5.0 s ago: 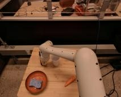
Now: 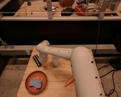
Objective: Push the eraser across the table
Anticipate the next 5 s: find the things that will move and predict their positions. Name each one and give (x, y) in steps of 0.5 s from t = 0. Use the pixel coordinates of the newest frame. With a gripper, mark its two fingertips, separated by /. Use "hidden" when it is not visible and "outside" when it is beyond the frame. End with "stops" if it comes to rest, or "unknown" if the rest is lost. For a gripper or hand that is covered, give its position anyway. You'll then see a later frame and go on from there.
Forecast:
robot's right gripper: (44, 64)/(43, 65) (44, 64)/(43, 65) (44, 64)/(43, 65) (44, 63)/(43, 64) (44, 62)/(43, 62) (43, 60)/(42, 61) (42, 60)/(41, 60) (42, 59)/(41, 60) (42, 59)/(41, 60) (41, 59)/(40, 59) (40, 60)/(39, 60)

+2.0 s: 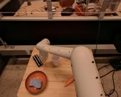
black eraser with white stripes: (38, 61) (38, 61) (38, 61) (38, 61) (38, 61) (37, 61) (36, 61) (34, 62) (32, 62) (31, 63) (30, 63)
robot's right gripper: (44, 62)/(43, 62) (43, 60)/(42, 61) (42, 60)/(41, 60) (42, 59)/(41, 60) (42, 59)/(41, 60) (41, 59)/(40, 59) (40, 60)/(39, 60) (38, 60)/(37, 61) (36, 60)/(35, 61) (35, 61)/(34, 61) (34, 61)/(33, 62)

